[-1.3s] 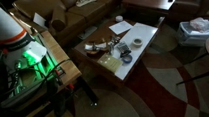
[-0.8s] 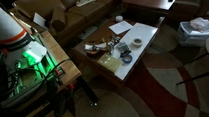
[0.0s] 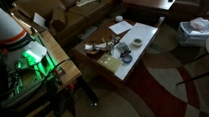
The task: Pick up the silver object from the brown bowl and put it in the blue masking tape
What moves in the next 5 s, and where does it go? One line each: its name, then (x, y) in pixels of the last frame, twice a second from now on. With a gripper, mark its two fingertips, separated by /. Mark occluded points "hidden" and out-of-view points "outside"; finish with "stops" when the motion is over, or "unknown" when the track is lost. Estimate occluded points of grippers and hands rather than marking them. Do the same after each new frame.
gripper: (100, 3)/outside (99, 4)/outside (93, 25)/(86, 18) (91, 30)/(85, 22) (95, 33)/(90, 26) (95, 37)/(91, 30) (100, 39)/(96, 34) (95, 41)/(89, 37) (94, 43)/(88, 39) (96, 42)/(90, 38) (96, 42)/(90, 38)

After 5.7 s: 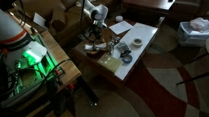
silver utensil: (94, 45) (94, 45) (94, 45) (95, 44) (97, 41) (99, 39) (104, 34) (108, 32) (108, 33) (108, 41) (107, 41)
gripper: (96, 41)/(90, 37) (96, 42)/(91, 38) (95, 43)/(91, 40) (94, 44)/(91, 41) (94, 43)/(92, 41) (98, 38)/(96, 37) (102, 35)/(100, 33) (105, 32)/(105, 30) (105, 34)/(104, 31) (105, 41)/(105, 38) (104, 40)/(102, 38)

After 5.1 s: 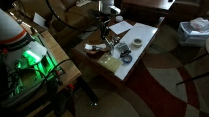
silver utensil: (107, 41) (109, 40) (117, 37) (119, 42) (121, 47) (123, 51) (123, 51) (126, 53) (126, 53) (126, 53) (127, 55)
gripper: (104, 40)/(102, 38) (105, 38)/(103, 36) (119, 36)/(116, 34) (124, 37)/(120, 35) (126, 40)/(123, 38) (125, 50)/(121, 48) (126, 51)/(122, 48) (128, 52)/(125, 50) (128, 52)/(125, 50) (130, 51)/(127, 49) (130, 54)/(127, 52)

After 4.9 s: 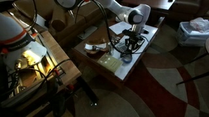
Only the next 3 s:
gripper: (131, 53)/(128, 51) (130, 56)/(127, 54) (128, 57)/(125, 55) (126, 57)/(123, 55) (125, 57)/(122, 55) (127, 57)/(121, 53) (138, 50)/(129, 47)

